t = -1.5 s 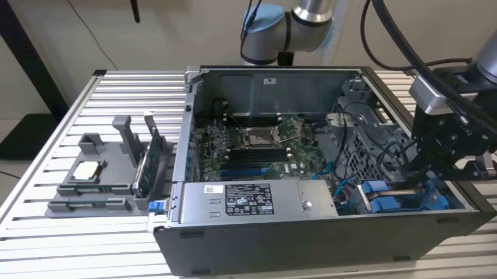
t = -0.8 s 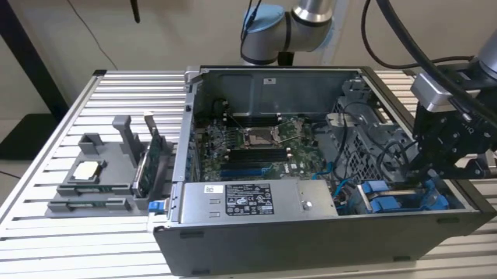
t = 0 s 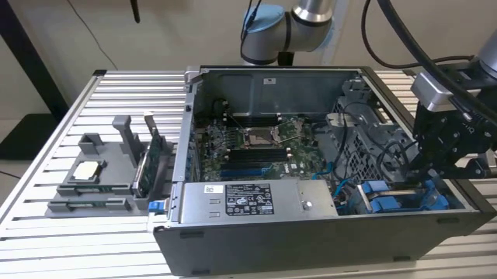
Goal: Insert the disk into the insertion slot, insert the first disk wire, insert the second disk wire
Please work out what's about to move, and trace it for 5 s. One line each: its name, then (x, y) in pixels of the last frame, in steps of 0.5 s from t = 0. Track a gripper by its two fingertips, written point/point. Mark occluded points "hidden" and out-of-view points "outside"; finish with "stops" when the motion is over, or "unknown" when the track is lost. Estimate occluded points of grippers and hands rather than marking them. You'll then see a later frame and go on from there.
gripper: (416, 168)/(422, 178) (416, 168)/(422, 178) (417, 166)/(423, 176) (419, 163)/(425, 173) (421, 159)/(428, 169) (423, 157)/(430, 167) (425, 154)/(433, 163) (427, 152)/(434, 161) (425, 149)/(432, 159) (421, 144)/(428, 154) (417, 140)/(424, 148)

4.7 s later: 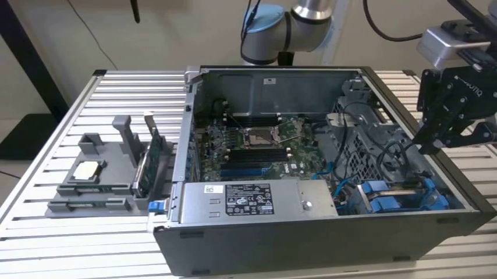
gripper: (419, 142)/(426, 152) (416, 138)/(423, 147) (414, 135)/(420, 143) (414, 135)/(420, 143) (415, 135)/(421, 143) (417, 135)/(423, 143) (417, 134)/(423, 143) (413, 131)/(420, 139) (411, 128)/(417, 136) stops

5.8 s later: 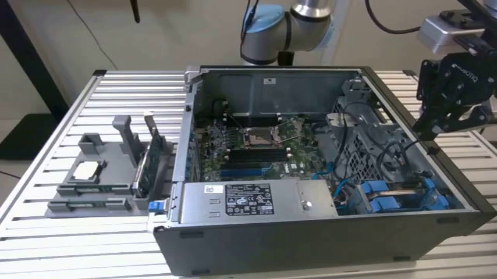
gripper: (419, 130)/(425, 139) (423, 131)/(430, 140) (426, 132)/(433, 141) (427, 133)/(434, 142) (428, 135)/(435, 144) (428, 136)/(435, 145) (429, 138)/(436, 147) (430, 140)/(437, 148) stops

